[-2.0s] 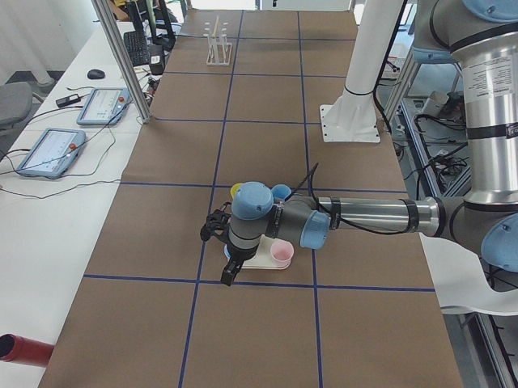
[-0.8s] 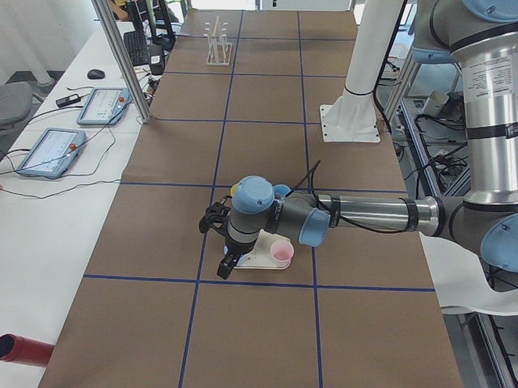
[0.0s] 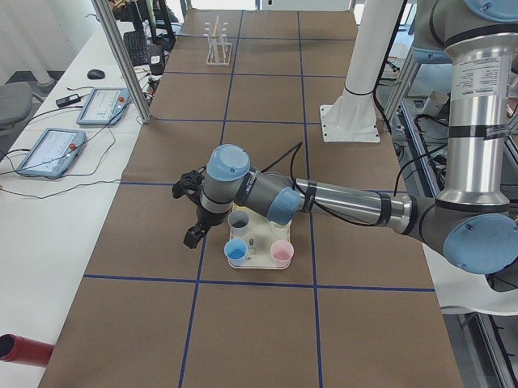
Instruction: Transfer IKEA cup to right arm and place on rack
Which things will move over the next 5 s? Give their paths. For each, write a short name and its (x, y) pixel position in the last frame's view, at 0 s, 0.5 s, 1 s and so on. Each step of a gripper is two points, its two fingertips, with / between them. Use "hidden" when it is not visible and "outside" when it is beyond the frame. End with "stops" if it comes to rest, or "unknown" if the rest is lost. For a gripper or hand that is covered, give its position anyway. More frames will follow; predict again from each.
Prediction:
robot's left gripper: (186, 238)/(208, 219) (172, 217)/(197, 203) (171, 211)/(197, 199) (178, 219)/(204, 207) (194, 234)/(216, 218) (205, 249)/(223, 232) (212, 262)/(230, 245) (216, 263)/(233, 246) (223, 257)/(226, 254) stops
robot's right gripper: (267, 5)/outside outside outside (260, 3)/outside (261, 14)/(257, 9) (261, 21)/(256, 15) stops

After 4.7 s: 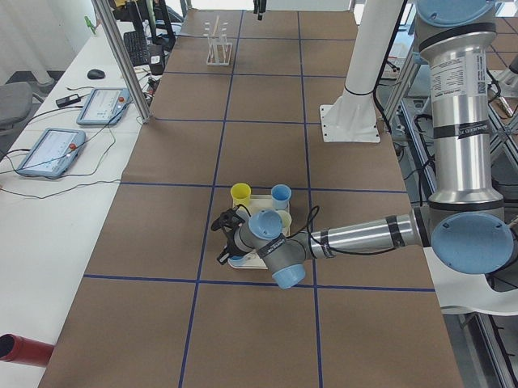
light blue cup: (236, 252) (236, 252) (236, 251) (235, 248) (234, 244) (226, 222) (215, 194) hidden hidden hidden hidden
robot's left gripper: (222, 257)/(227, 252) (223, 256)/(229, 252) (225, 256)/(230, 251) (228, 252)/(228, 252) (228, 246)/(228, 246) (210, 241)/(210, 240) (208, 210)/(208, 210) (217, 165)/(217, 165) (239, 127)/(239, 126) (254, 100)/(254, 100) (259, 84)/(259, 83)
robot's right gripper: (260, 22)/(256, 16) (259, 22)/(255, 16) (259, 22)/(255, 16) (259, 22)/(255, 16) (259, 22)/(255, 16) (257, 21)/(253, 15) (254, 22)/(248, 17) (250, 29)/(241, 24) (253, 38)/(240, 35) (263, 59)/(248, 55) (280, 69)/(262, 68)

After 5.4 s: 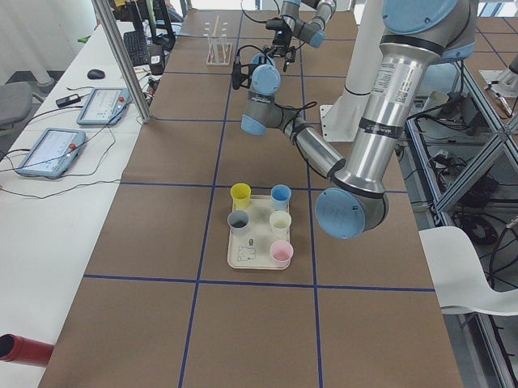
light blue cup: (260, 63) (267, 62) (269, 62) (270, 63) (271, 63) (272, 64) (272, 64) (272, 64) (272, 64) (268, 62) (261, 57)
robot's left gripper: (262, 75)/(262, 75) (268, 72)/(268, 71) (270, 72)/(270, 71) (270, 74)/(270, 74) (270, 75)/(270, 74) (270, 75)/(270, 75) (270, 76)/(270, 75) (271, 76)/(271, 75) (271, 76)/(271, 75) (271, 84)/(271, 66) (263, 97)/(264, 75)
robot's right gripper: (284, 72)/(266, 71) (285, 73)/(266, 71) (285, 73)/(266, 71) (285, 72)/(267, 70) (284, 72)/(266, 69) (284, 72)/(267, 70) (284, 73)/(267, 71) (283, 73)/(268, 71) (282, 73)/(268, 71) (281, 72)/(268, 70) (271, 66)/(258, 64)

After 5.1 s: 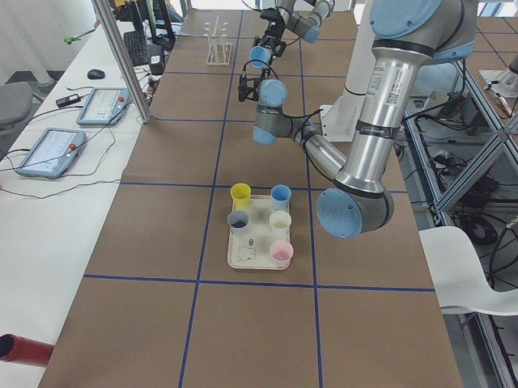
light blue cup: (260, 57) (241, 40) (222, 24) (216, 15) (210, 5) (207, 8) (206, 14) (205, 18) (205, 21) (205, 24) (206, 26)
robot's left gripper: (260, 102)/(262, 79) (249, 129)/(255, 107) (243, 148)/(253, 127) (243, 152)/(253, 131) stops
robot's right gripper: (267, 65)/(255, 62) (248, 51)/(237, 46) (232, 33)/(221, 27) (220, 14)/(209, 8) (214, 5)/(203, 2) (212, 8)/(202, 8) (212, 13)/(201, 13) (210, 16)/(199, 16) (210, 18)/(200, 18) (210, 21)/(200, 21) (211, 22)/(201, 22)

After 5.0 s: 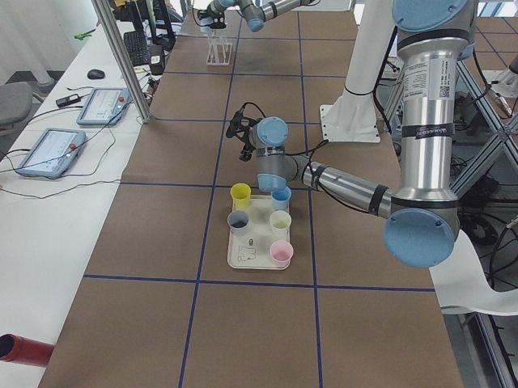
light blue cup: (206, 26) (206, 28) (206, 31) (206, 36) stops
robot's left gripper: (243, 153)/(253, 131) (243, 153)/(253, 132) (243, 153)/(253, 132) (244, 152)/(254, 131) (243, 152)/(253, 131) (235, 162)/(249, 143) (230, 180)/(247, 163) (223, 210)/(238, 192) (221, 226)/(236, 209) (227, 234)/(241, 219) (235, 228)/(236, 227)
robot's right gripper: (211, 22)/(201, 22) (211, 23)/(202, 23) (211, 24)/(201, 24) (212, 22)/(199, 22) (214, 17)/(200, 13) (228, 19)/(214, 9) (241, 30)/(229, 19) (250, 43)/(238, 34) stops

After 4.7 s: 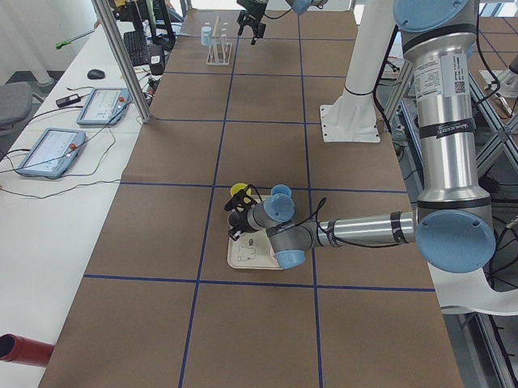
grey cup: (238, 222) (242, 219) (233, 192) (227, 158) (238, 107) (247, 75) (255, 63) (261, 57) (265, 58) (266, 60) (268, 62)
robot's left gripper: (229, 235)/(240, 223) (238, 227)/(239, 226) (230, 221)/(230, 220) (222, 173)/(222, 173) (235, 119)/(235, 118) (248, 85)/(248, 84) (258, 67)/(258, 66) (264, 66)/(264, 66) (265, 68)/(265, 67) (267, 70)/(267, 69) (268, 72)/(267, 72)
robot's right gripper: (252, 46)/(240, 38) (252, 46)/(240, 38) (252, 47)/(240, 38) (254, 49)/(241, 41) (261, 55)/(246, 49) (270, 66)/(253, 60) (277, 71)/(259, 66) (281, 71)/(263, 66) stops

